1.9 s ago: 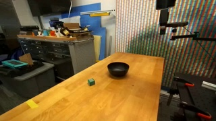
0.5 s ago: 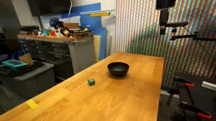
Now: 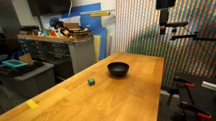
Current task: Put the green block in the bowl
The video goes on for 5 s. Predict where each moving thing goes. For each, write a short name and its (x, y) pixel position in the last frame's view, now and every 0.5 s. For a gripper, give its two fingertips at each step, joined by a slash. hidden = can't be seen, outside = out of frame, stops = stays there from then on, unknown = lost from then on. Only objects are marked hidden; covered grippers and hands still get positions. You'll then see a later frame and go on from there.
gripper: (163, 33)/(162, 35) (158, 33)/(157, 35) (145, 32)/(142, 34) (129, 31)/(124, 34) (113, 40)/(107, 44) (102, 47)/(92, 50) (98, 54)/(86, 57) (94, 62)/(81, 65) (94, 66)/(81, 70) (96, 70)/(84, 73) (97, 73)/(85, 77)

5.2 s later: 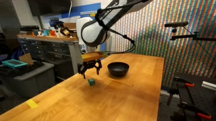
green block: (91, 82) (92, 82) (92, 82) (91, 80) (89, 76) (91, 68) (99, 62) (108, 58) (114, 57) stops
gripper: (98, 74)/(85, 78) (98, 78)/(87, 82) (97, 81)/(90, 84) (96, 81)/(90, 83) (93, 76)/(88, 78) (94, 69)/(89, 70) (102, 62)/(97, 63) (112, 58)/(107, 59) (119, 58)/(114, 59) (120, 60)/(115, 60) (116, 59)/(111, 59)

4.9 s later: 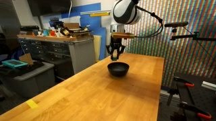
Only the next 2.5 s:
green block: (114, 58) (112, 60) (114, 66) (117, 71) stops
gripper: (117, 59)/(112, 60) (114, 60)/(109, 60) (116, 66)/(111, 66) (120, 67)/(110, 67) (119, 65)/(108, 64) (120, 60)/(108, 59)

